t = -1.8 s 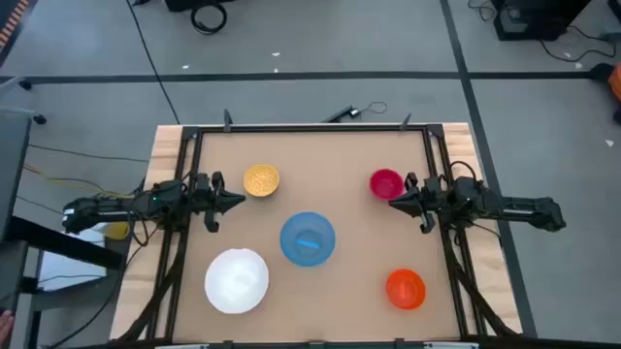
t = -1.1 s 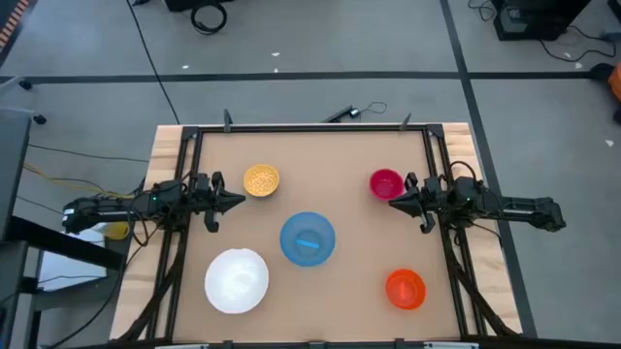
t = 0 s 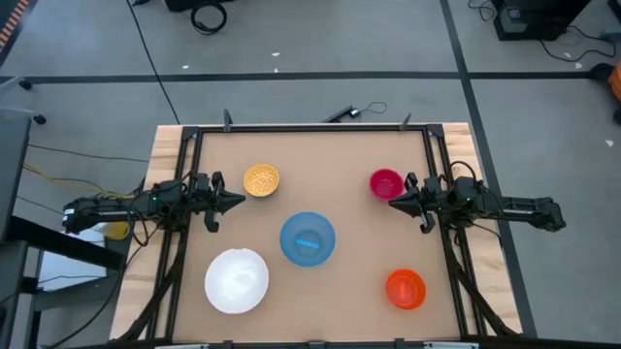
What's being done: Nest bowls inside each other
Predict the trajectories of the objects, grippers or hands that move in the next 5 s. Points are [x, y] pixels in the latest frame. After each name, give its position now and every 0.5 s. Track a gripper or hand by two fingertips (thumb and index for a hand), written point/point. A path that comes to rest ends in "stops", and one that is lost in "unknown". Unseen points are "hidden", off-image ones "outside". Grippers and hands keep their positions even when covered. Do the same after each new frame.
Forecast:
blue bowl: [308, 239] [308, 239] [308, 239] [308, 239] [308, 239] [308, 239] [307, 241] [277, 244] [244, 269] [237, 277] [237, 280]
robot's left gripper: [245, 199]/[245, 199] [245, 193]/[245, 193] [241, 176]/[241, 176] [232, 162]/[233, 162] [234, 167]/[238, 173] [248, 189]/[251, 197] [249, 196]/[252, 206] [243, 191]/[245, 201] [236, 174]/[239, 185] [230, 179]/[234, 189] [226, 182]/[231, 191]
robot's right gripper: [389, 203]/[389, 201] [389, 203]/[389, 201] [392, 176]/[392, 174] [382, 170]/[383, 170] [355, 152]/[356, 152] [327, 207]/[329, 203] [316, 221]/[322, 212] [284, 222]/[284, 222] [239, 238]/[239, 237] [236, 255]/[237, 246] [251, 187]/[261, 179]

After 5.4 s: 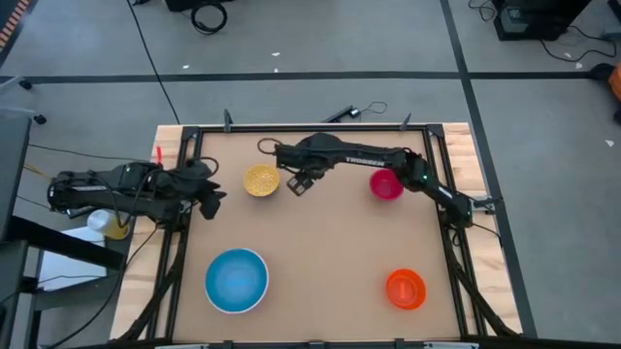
orange bowl: [406, 289] [406, 289] [406, 289] [385, 284] [333, 270] [276, 250] [240, 261] [239, 273] [239, 280] stops
robot's left gripper: [221, 187]/[227, 194] [230, 193]/[235, 201] [242, 188]/[246, 197] [248, 185]/[254, 192] [254, 190]/[259, 196] [255, 185]/[258, 192] [243, 188]/[247, 195] [243, 188]/[247, 194] [239, 186]/[244, 192] [222, 183]/[229, 186] [223, 178]/[230, 181]
robot's right gripper: [308, 181]/[318, 172] [349, 226]/[358, 215] [401, 279]/[403, 268] [403, 273]/[405, 267] [334, 244]/[335, 244] [280, 233]/[280, 233] [242, 247]/[242, 247] [244, 258]/[244, 253] [249, 204]/[255, 196] [277, 165]/[284, 161] [277, 178]/[284, 174]

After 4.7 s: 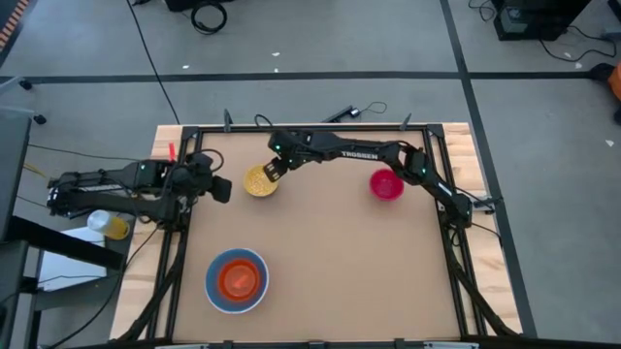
yellow patterned bowl: [261, 180] [263, 183] [266, 189] [268, 192] [268, 192] [265, 193] [249, 232] [234, 271] [240, 280] [243, 283] [239, 281]
robot's left gripper: [221, 179]/[228, 182] [227, 179]/[235, 183] [245, 178]/[252, 182] [249, 182]/[252, 184] [251, 178]/[260, 183] [252, 184]/[253, 185] [239, 213]/[239, 213] [230, 257]/[230, 258] [236, 264]/[236, 264] [237, 264]/[237, 266] [235, 259]/[239, 268]
robot's right gripper: [274, 168]/[281, 163] [277, 184]/[283, 180] [277, 185]/[277, 184] [278, 186]/[279, 185] [278, 184]/[280, 184] [276, 186]/[277, 186] [264, 217]/[264, 217] [257, 257]/[257, 257] [273, 249]/[276, 246] [286, 269]/[289, 266] [296, 264]/[298, 261]

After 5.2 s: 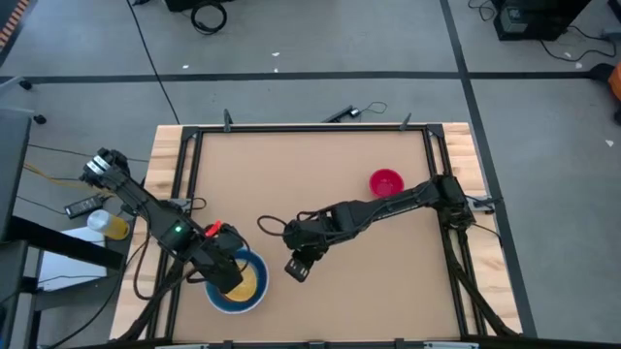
pink bowl: [386, 184] [386, 184] [386, 184] hidden hidden [386, 184] [386, 184] [383, 183] [377, 181] [354, 193] [304, 226]
robot's left gripper: [234, 258]/[239, 269] [240, 248]/[246, 258] [245, 260]/[249, 270] [248, 256]/[252, 266] [256, 224]/[257, 236] [254, 208]/[254, 221] [251, 198]/[256, 209] [261, 197]/[267, 206] [266, 199]/[273, 207] [263, 206]/[270, 213] [234, 194]/[241, 201]
robot's right gripper: [295, 265]/[297, 263] [279, 265]/[279, 265] [278, 253]/[278, 253] [287, 242]/[287, 242] [306, 221]/[301, 218] [308, 212]/[309, 207] [394, 178]/[400, 174] [401, 190]/[408, 187] [389, 186]/[395, 184] [377, 184]/[380, 184] [329, 209]/[330, 209]

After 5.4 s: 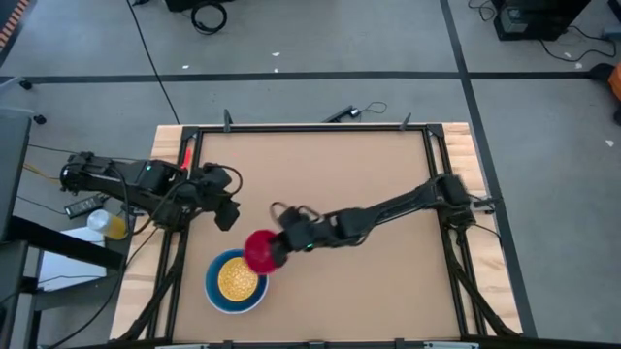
pink bowl: [264, 252] [245, 271] [238, 278] stops
robot's left gripper: [233, 196]/[240, 204] [232, 202]/[238, 210] [238, 197]/[244, 206] [282, 199]/[283, 209] [260, 169]/[262, 177] [260, 180]/[261, 187] [246, 197]/[246, 197] [249, 203]/[249, 203] stops
robot's right gripper: [270, 239]/[271, 239] [248, 264]/[251, 260] [268, 245]/[276, 233] [333, 207]/[339, 198] [383, 187]/[383, 187] [395, 201]/[395, 201] [400, 203]/[400, 203] [394, 206]/[394, 206] [395, 208]/[395, 208] [395, 216]/[395, 215] [394, 214]/[394, 213]

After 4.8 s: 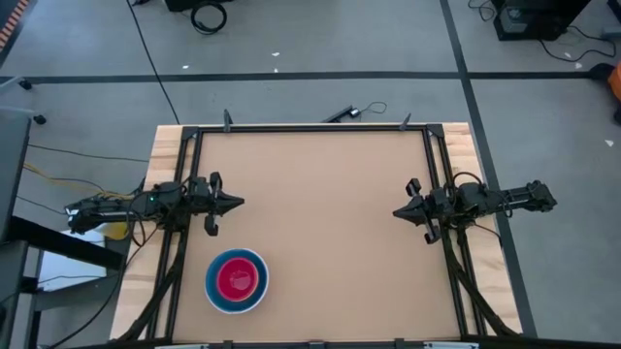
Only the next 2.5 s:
human hand: outside outside outside [2, 300]/[5, 310] outside [2, 316]/[6, 318]

